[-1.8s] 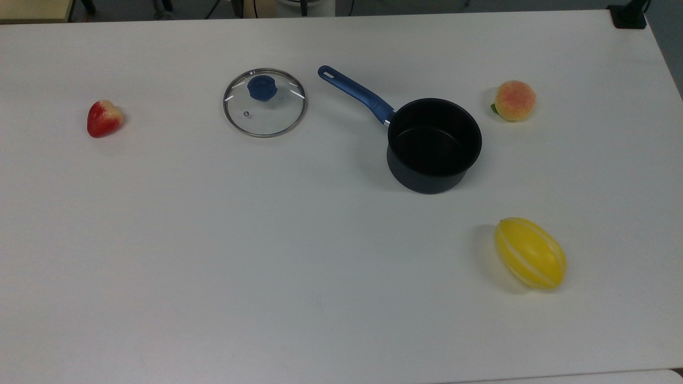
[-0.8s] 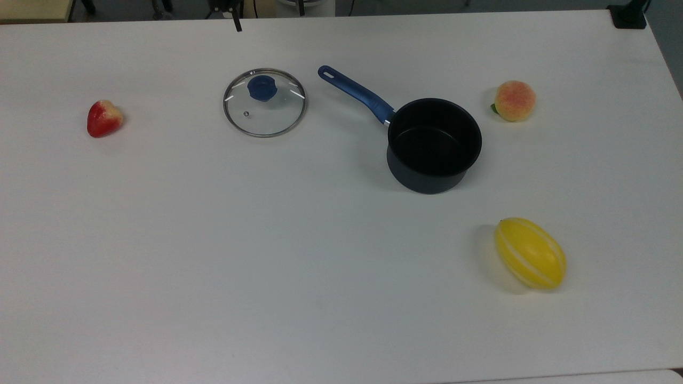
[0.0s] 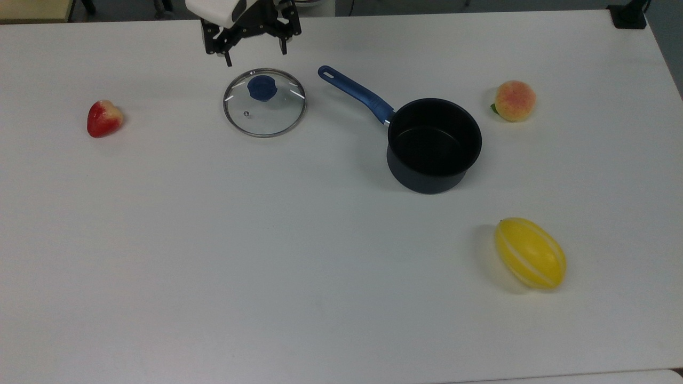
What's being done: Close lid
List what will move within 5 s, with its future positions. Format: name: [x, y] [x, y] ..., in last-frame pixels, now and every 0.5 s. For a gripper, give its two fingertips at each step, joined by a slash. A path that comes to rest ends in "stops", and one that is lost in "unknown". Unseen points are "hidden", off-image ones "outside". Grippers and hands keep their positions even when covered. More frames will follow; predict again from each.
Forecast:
glass lid with blue knob: [265, 102] [265, 102] [265, 102] [265, 102] [265, 102] [265, 102] [264, 103] [261, 101] [253, 91] [269, 75] [340, 74]
black two-finger gripper: [229, 66]/[285, 53] [227, 77]/[278, 66] [230, 85]/[278, 73] [235, 90]/[278, 80] [240, 95]/[277, 85] [245, 97]/[280, 87] [246, 100]/[279, 91] [246, 98]/[275, 90] [236, 88]/[268, 79] [249, 68]/[286, 60] [321, 62]/[359, 61]

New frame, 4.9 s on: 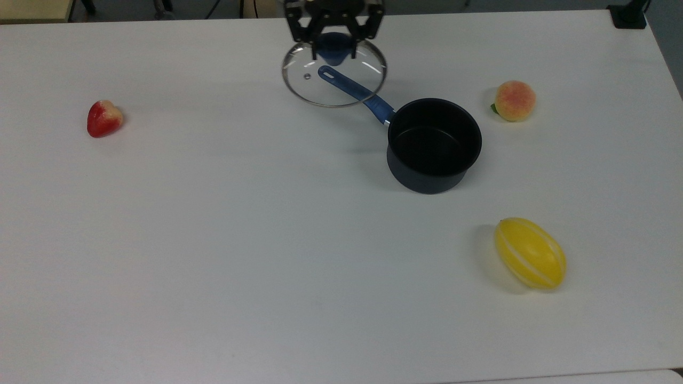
glass lid with blue knob: [334, 71] [387, 95] [418, 130] [432, 136] [437, 136] stops
black two-finger gripper: [315, 60]/[353, 58] [369, 82]/[406, 90] [404, 113]/[440, 124] [419, 118]/[453, 129] [423, 120]/[457, 131] [426, 121]/[460, 131] [421, 121]/[465, 133] [421, 118]/[473, 132] [419, 89]/[473, 104] [415, 53]/[472, 69] outside

